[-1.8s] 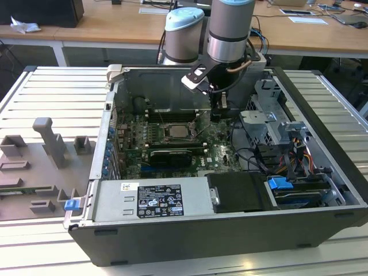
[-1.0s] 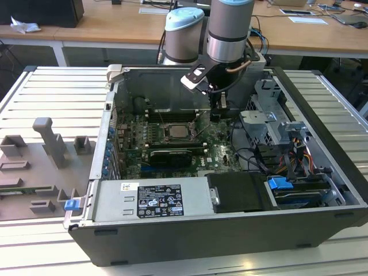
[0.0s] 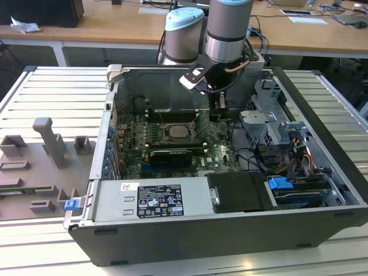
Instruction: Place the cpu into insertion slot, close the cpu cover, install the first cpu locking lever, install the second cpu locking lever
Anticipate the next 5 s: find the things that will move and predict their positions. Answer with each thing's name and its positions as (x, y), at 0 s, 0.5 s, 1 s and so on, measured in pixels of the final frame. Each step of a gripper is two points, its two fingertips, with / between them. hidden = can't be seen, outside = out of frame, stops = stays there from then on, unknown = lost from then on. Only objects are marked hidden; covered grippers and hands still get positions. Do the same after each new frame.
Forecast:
metal CPU socket cover: (201, 122) (200, 122) (199, 122) (197, 121) (195, 121) (193, 121) (185, 123) (180, 129) stops
metal CPU locking lever: (202, 131) (201, 131) (200, 130) (198, 130) (196, 129) (194, 128) (186, 130) (181, 135) stops
gripper: (213, 121)/(213, 121) (212, 121)/(212, 121) (211, 121)/(210, 121) (208, 121)/(208, 121) (206, 121)/(206, 121) (202, 121)/(202, 121) (197, 122)/(197, 122) (194, 123)/(194, 123) (192, 124)/(192, 123) (187, 127)/(187, 126) (180, 129)/(180, 129)

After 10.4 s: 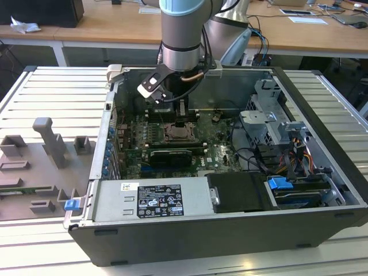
gripper: (180, 127)/(180, 127) (180, 126)/(180, 126) (180, 125)/(180, 125) (180, 121)/(180, 121) (181, 116)/(181, 115) stops

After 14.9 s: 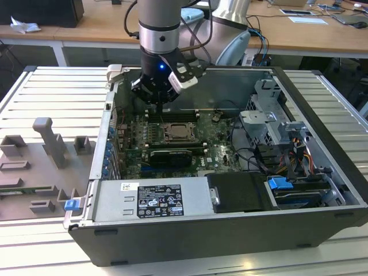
metal CPU locking lever: (162, 118) (162, 118) (162, 118) (163, 117) (175, 118) stops
gripper: (162, 115)/(161, 115) (154, 115)/(153, 115) (153, 114)/(153, 114) (154, 111)/(153, 111) (167, 112)/(167, 112) (175, 113)/(174, 113) (175, 111)/(174, 111) (175, 113)/(175, 113) (178, 115)/(178, 115) (181, 114)/(181, 114) (182, 117)/(182, 117)

